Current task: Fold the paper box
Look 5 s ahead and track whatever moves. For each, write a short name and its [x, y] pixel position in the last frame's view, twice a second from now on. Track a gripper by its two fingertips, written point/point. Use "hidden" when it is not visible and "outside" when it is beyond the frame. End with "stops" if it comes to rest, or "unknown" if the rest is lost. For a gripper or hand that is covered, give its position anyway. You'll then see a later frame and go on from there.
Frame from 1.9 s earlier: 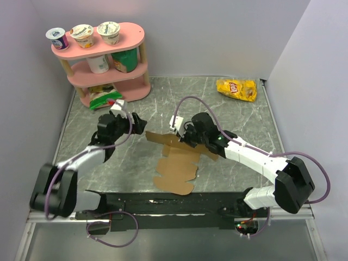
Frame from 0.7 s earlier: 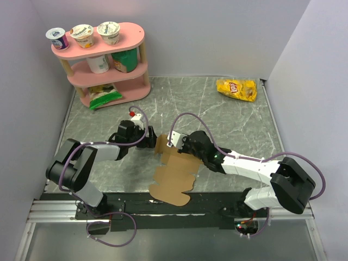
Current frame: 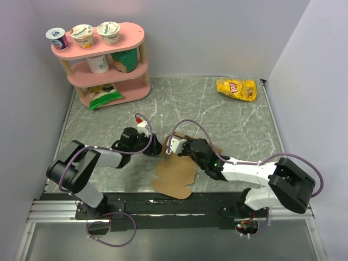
robot's left gripper: [158, 146]/[165, 149] [160, 148]/[169, 152] [163, 148]/[173, 155] [163, 148]/[173, 155] [166, 147]/[173, 153] [169, 147]/[173, 149] [171, 148]/[173, 149] stops
robot's right gripper: [185, 136]/[185, 136] [183, 138]/[183, 138] [183, 139]/[183, 139] [182, 142]/[182, 142] [181, 144]/[181, 144] [181, 145]/[181, 145] [180, 149]/[184, 144] [184, 153]/[196, 143] [181, 138]/[198, 136] [181, 142]/[197, 141] [181, 141]/[197, 141]

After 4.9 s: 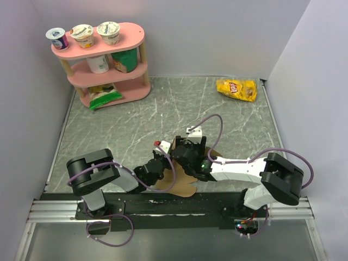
robot's left gripper: [172, 150]/[174, 151] [172, 148]/[174, 149] [173, 151]/[174, 152] [173, 153]/[174, 154] [174, 153]/[175, 154] [169, 154]/[175, 158] [170, 154]/[177, 158] [174, 151]/[181, 156] [176, 150]/[181, 153] [178, 150]/[179, 150] [178, 148]/[179, 148]
robot's right gripper: [181, 141]/[197, 141] [181, 140]/[197, 141] [183, 147]/[200, 139] [180, 158]/[193, 144] [183, 159]/[195, 145] [184, 159]/[193, 148] [184, 159]/[193, 148] [185, 158]/[192, 149] [185, 157]/[192, 149] [186, 156]/[192, 147] [187, 153]/[194, 146]

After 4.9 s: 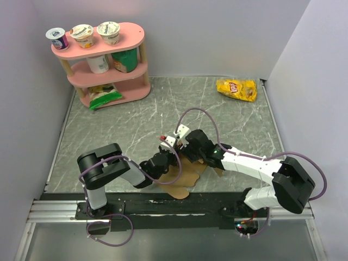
robot's left gripper: [178, 148]/[179, 148] [177, 148]/[177, 148] [176, 149]/[176, 149] [165, 150]/[175, 153] [158, 148]/[175, 154] [161, 133]/[173, 136] [165, 141]/[174, 142] [171, 140]/[175, 141] [172, 141]/[174, 141] [172, 140]/[173, 140] [169, 140]/[171, 140]
robot's right gripper: [187, 154]/[194, 146] [187, 153]/[193, 145] [186, 158]/[198, 145] [190, 152]/[206, 141] [193, 141]/[211, 135] [190, 137]/[208, 133] [187, 139]/[205, 134] [187, 142]/[204, 137] [188, 143]/[205, 138] [193, 143]/[211, 138] [210, 147]/[227, 147]

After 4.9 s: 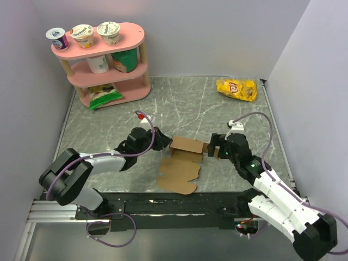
brown paper box: [181, 164] [181, 164] [181, 164] [178, 165] [178, 164] [178, 153] [179, 143] [178, 142] [176, 146] [173, 150] [172, 151]
robot's left gripper: [170, 140]/[171, 140] [169, 139]/[171, 139] [169, 139]/[171, 139] [170, 139]/[171, 139] [157, 140]/[171, 141] [148, 150]/[162, 152] [148, 147]/[162, 149] [141, 130]/[157, 132] [141, 126]/[156, 130] [150, 137]/[163, 143] [160, 134]/[168, 138]
robot's right gripper: [209, 146]/[226, 146] [208, 152]/[222, 150] [208, 150]/[213, 150] [201, 155]/[207, 154] [205, 149]/[210, 149] [205, 151]/[208, 151] [204, 144]/[204, 144] [202, 145]/[202, 145] [202, 144]/[202, 144] [200, 146]/[200, 146] [198, 146]/[199, 146]

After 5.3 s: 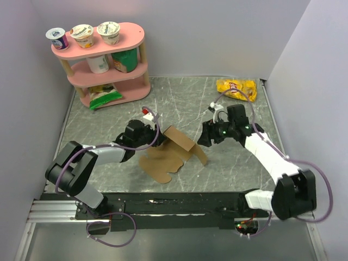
robot's left gripper: [163, 136]/[166, 138] [161, 137]/[166, 140] [164, 138]/[167, 140] [168, 138]/[170, 139] [170, 140]/[171, 140] [162, 137]/[168, 140] [159, 139]/[170, 144] [168, 135]/[172, 137] [174, 134]/[175, 135] [171, 132]/[172, 133] [165, 142]/[166, 143]
robot's right gripper: [197, 142]/[207, 138] [190, 144]/[202, 144] [183, 138]/[194, 141] [180, 142]/[191, 145] [179, 140]/[190, 144] [183, 139]/[196, 142] [182, 145]/[194, 148] [183, 147]/[195, 147] [188, 148]/[203, 141] [189, 141]/[204, 130] [186, 145]/[197, 135]

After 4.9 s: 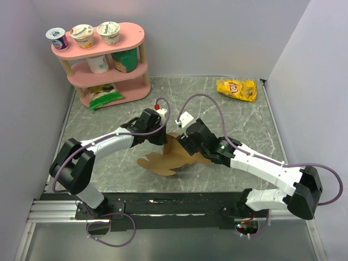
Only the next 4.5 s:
brown paper box: [175, 154] [174, 155] [174, 155] [175, 154] [175, 153] [177, 150] [176, 151] [176, 157] [176, 162] [177, 166]
robot's left gripper: [165, 142]/[166, 142] [164, 143]/[165, 144] [162, 144]/[163, 144] [164, 145]/[164, 145] [163, 144]/[163, 144] [163, 142]/[163, 142] [162, 143]/[163, 143] [163, 145]/[164, 145] [162, 146]/[163, 147] [162, 152]/[163, 152]
robot's right gripper: [188, 144]/[200, 133] [187, 144]/[191, 140] [187, 141]/[188, 141] [186, 141]/[187, 141] [177, 143]/[194, 139] [181, 166]/[193, 167] [186, 158]/[195, 162] [187, 159]/[193, 162] [190, 162]/[192, 163] [191, 164]/[191, 164]

